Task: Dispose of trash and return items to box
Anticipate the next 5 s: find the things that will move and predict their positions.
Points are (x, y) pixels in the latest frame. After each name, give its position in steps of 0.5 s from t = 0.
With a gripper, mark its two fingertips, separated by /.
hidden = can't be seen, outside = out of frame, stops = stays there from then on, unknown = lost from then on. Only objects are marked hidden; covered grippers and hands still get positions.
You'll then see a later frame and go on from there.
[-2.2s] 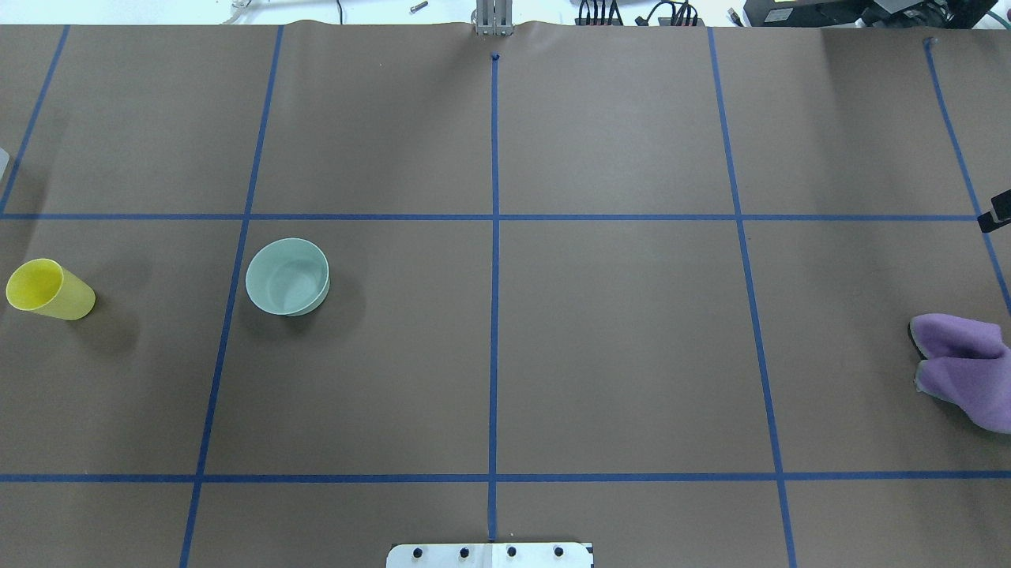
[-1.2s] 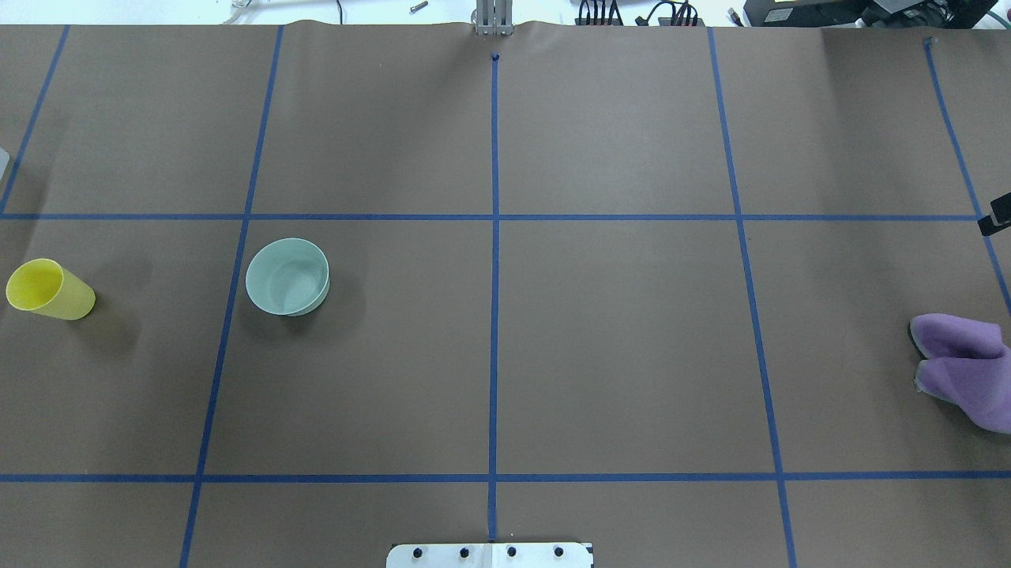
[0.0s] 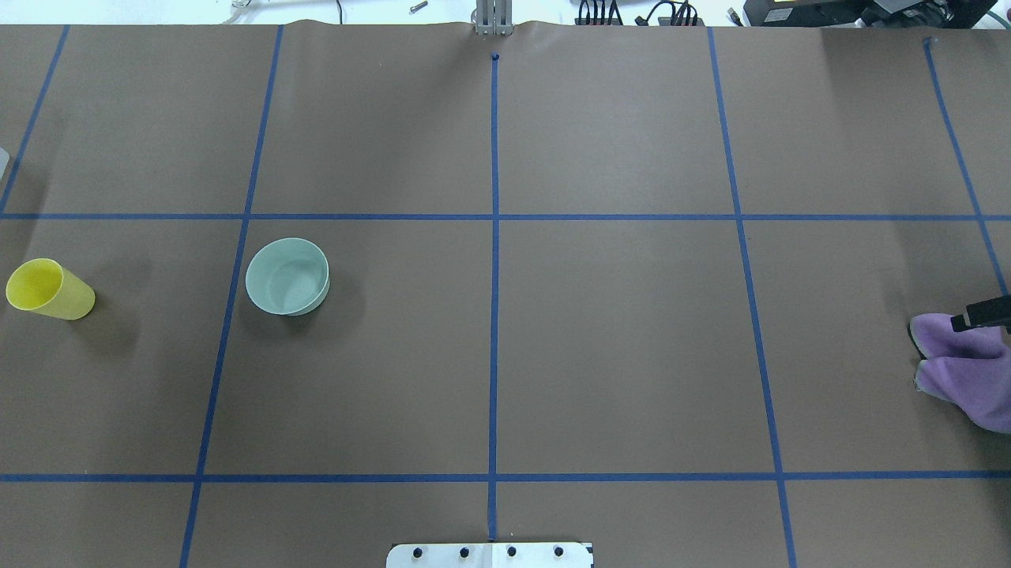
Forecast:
purple cloth: (967, 369) (967, 369) (974, 345) (985, 307) hidden hidden hidden hidden hidden hidden hidden
robot's left gripper: outside outside outside outside outside outside outside/(44, 203) outside/(14, 259) outside/(24, 267) outside/(42, 271) outside/(49, 281)
robot's right gripper: (942, 322)/(991, 323) (953, 347)/(995, 348) (970, 346)/(976, 346) outside outside outside outside outside outside outside outside

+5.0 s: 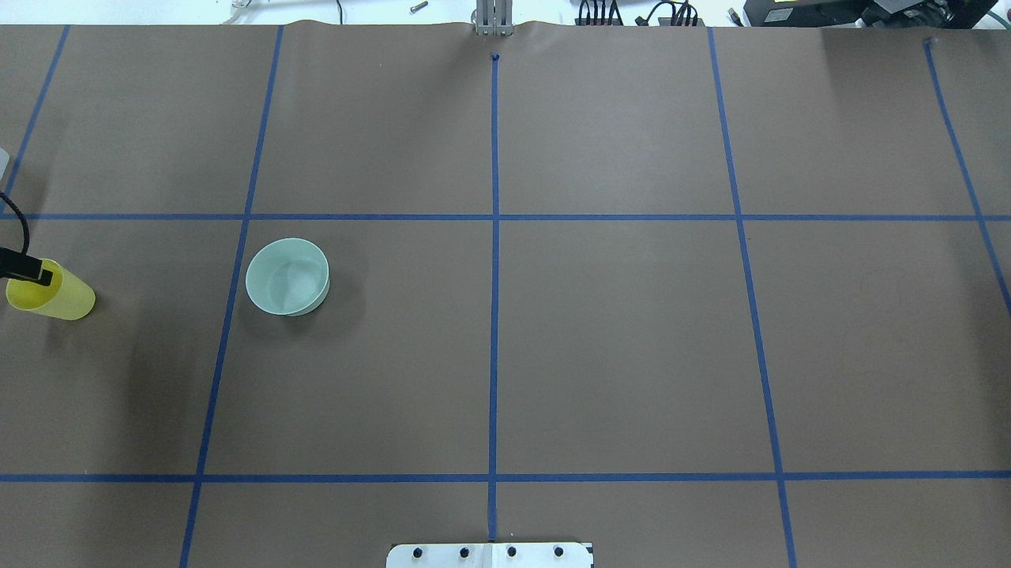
yellow cup: (49, 290) (59, 287) (70, 269) hidden hidden hidden hidden hidden hidden hidden hidden
robot's left gripper: outside/(48, 281) (32, 281)/(42, 281) (51, 261)/(53, 261) outside outside outside outside outside outside outside (110, 253)/(172, 246)

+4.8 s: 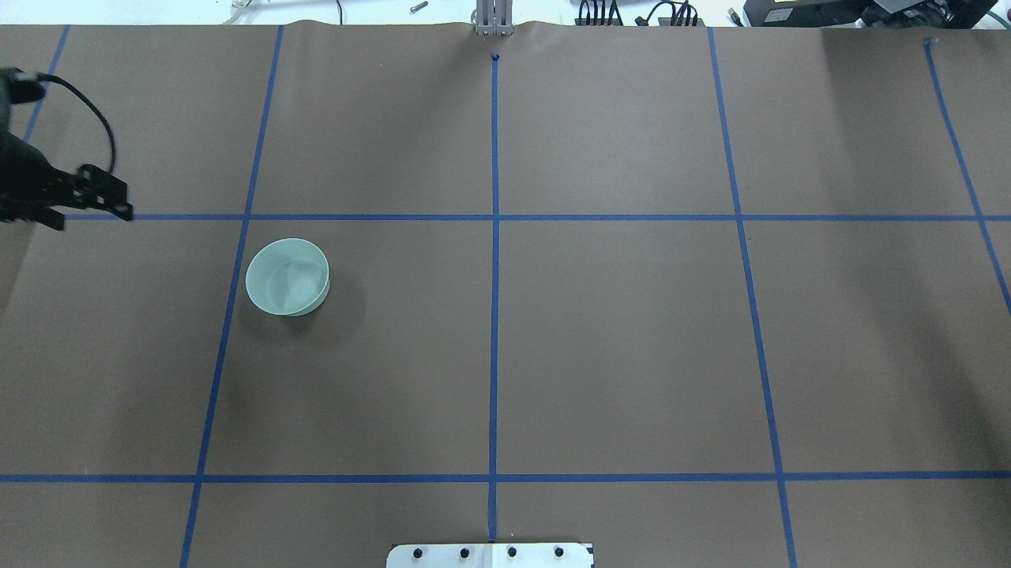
pale green bowl: (288, 278) (288, 278) (288, 278) (294, 279) (210, 253) (87, 214) hidden hidden hidden hidden hidden
robot's left gripper: (52, 217)/(115, 209) (170, 288)/(229, 281) (227, 293)/(282, 286) (261, 305)/(281, 302) (260, 274)/(262, 274) (90, 219)/(92, 219) outside outside outside outside outside

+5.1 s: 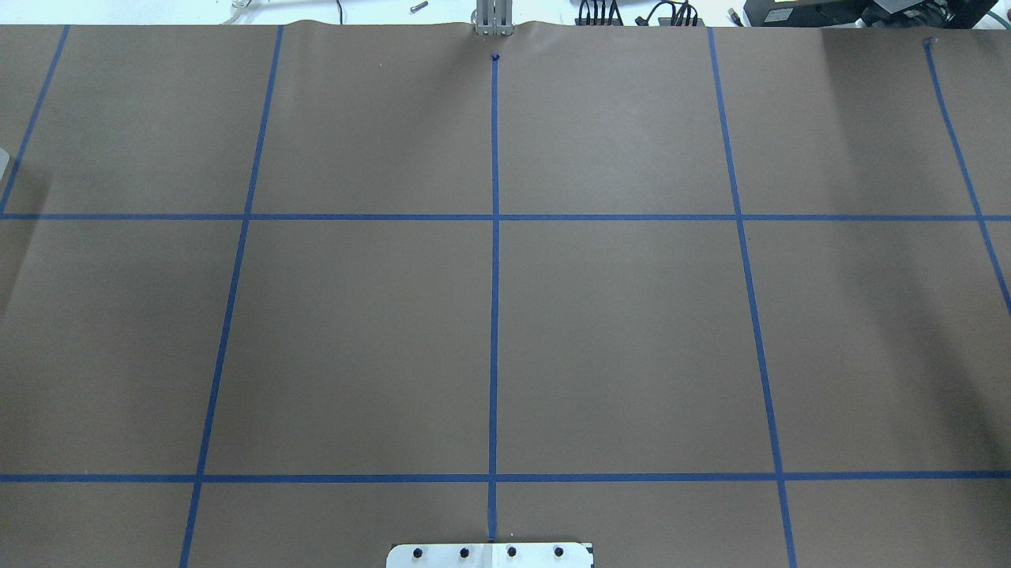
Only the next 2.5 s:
robot's right gripper: outside outside outside outside (1005, 235)/outside (991, 243)/outside

